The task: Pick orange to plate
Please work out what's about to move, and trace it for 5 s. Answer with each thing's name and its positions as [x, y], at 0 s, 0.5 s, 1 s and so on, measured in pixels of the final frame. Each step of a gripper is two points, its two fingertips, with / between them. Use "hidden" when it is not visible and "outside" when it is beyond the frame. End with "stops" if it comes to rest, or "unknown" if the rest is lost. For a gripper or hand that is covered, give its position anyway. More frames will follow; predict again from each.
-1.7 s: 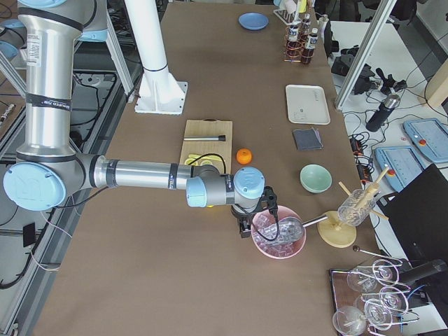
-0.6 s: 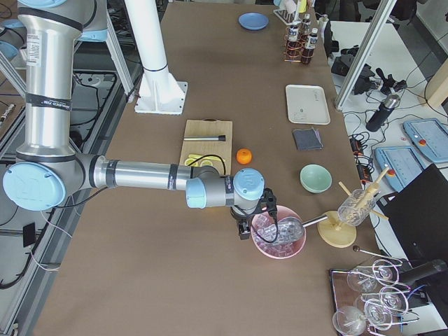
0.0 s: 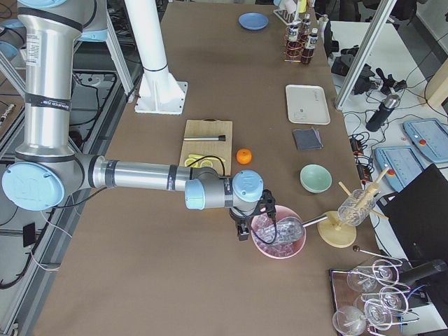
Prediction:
robot's left gripper: outside outside outside outside/[245, 0] outside/[245, 0] outside outside/[249, 1] [254, 2]/[253, 8] [253, 5]/[251, 11] [249, 8]/[247, 14] [247, 10]/[245, 15]

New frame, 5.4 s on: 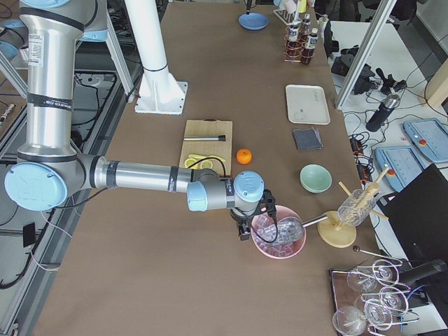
blue plate: [253, 21] [252, 21] [251, 22] [254, 24] [257, 33] [253, 50] [249, 67] [244, 80] [237, 90] [232, 99] [232, 99]
robot's left gripper: [247, 10]/[246, 16] [249, 12]/[248, 17] [248, 15]/[248, 19] [251, 17]/[251, 18] [261, 20]/[261, 20] [259, 32]/[259, 33] [249, 54]/[249, 54] [237, 75]/[237, 76] [229, 86]/[230, 86] [229, 88]/[229, 90] [228, 85]/[230, 90]
robot's right gripper: [236, 211]/[241, 234] [235, 211]/[241, 234] [235, 211]/[241, 234] [235, 211]/[241, 234] [236, 208]/[242, 231] [246, 187]/[251, 208] [250, 160]/[253, 179] [251, 144]/[252, 161] [250, 141]/[252, 158] [248, 143]/[249, 159] [243, 147]/[243, 162]

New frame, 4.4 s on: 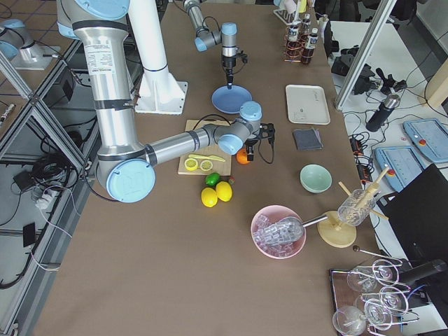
orange: [244, 156] [244, 156] [244, 155] [241, 138] [237, 115] [232, 98] [227, 93] [227, 96] [227, 98] stops
robot's left gripper: [229, 89]/[229, 89] [228, 85]/[230, 90] [227, 86]/[230, 91] [227, 86]/[230, 91] [230, 80]/[233, 85] [238, 60]/[241, 64] [240, 52]/[242, 57] [240, 52]/[242, 56] [240, 52]/[242, 56] [241, 50]/[243, 53] [249, 29]/[250, 32]
robot's right gripper: [249, 143]/[249, 159] [243, 146]/[243, 162] [243, 149]/[243, 162] [243, 148]/[244, 160] [244, 119]/[244, 130] [231, 91]/[230, 100] [227, 91]/[225, 100] [227, 93]/[225, 102] [228, 94]/[226, 104] [239, 89]/[236, 102] [248, 117]/[249, 132]

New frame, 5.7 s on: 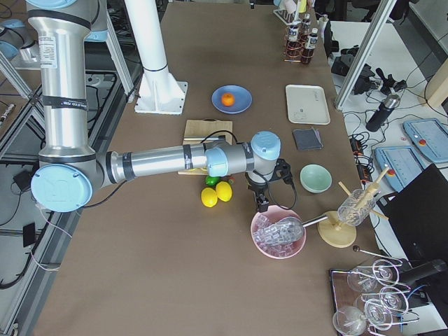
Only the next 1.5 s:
robot's left gripper: [253, 5]/[252, 10] outside/[251, 2] stops
robot's right gripper: [250, 190]/[258, 211] [244, 209]/[253, 231] stops

